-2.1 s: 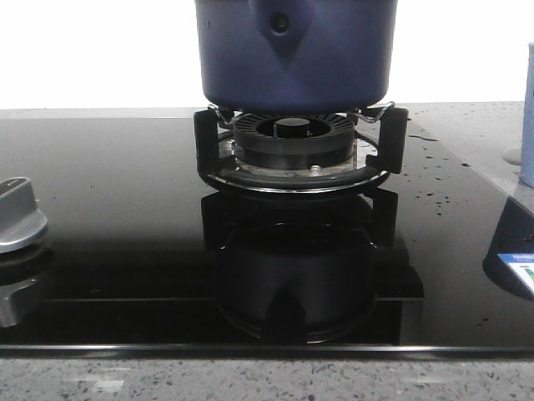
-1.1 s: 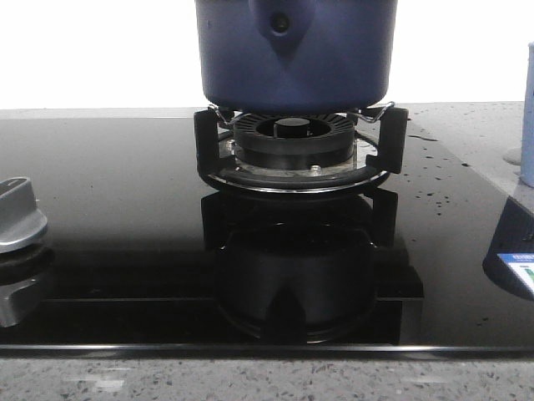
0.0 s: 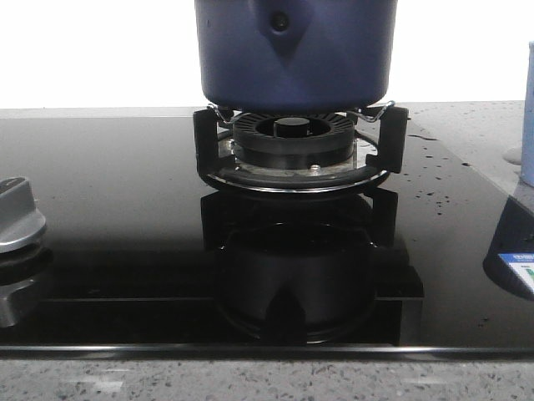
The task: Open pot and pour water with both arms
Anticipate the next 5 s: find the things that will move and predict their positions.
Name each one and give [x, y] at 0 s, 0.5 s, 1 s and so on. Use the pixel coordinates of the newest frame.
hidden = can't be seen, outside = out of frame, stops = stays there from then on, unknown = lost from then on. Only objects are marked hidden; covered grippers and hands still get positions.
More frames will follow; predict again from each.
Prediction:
dark blue pot: [295, 53] [295, 53] [295, 53] [295, 53] [295, 53] [297, 53] [308, 52] [319, 52] stops

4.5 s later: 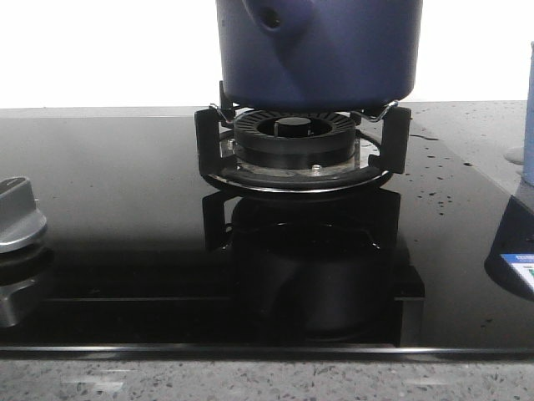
light blue cup: [529, 119] [530, 119] [530, 118] [524, 113] [516, 34] hidden hidden hidden hidden hidden hidden

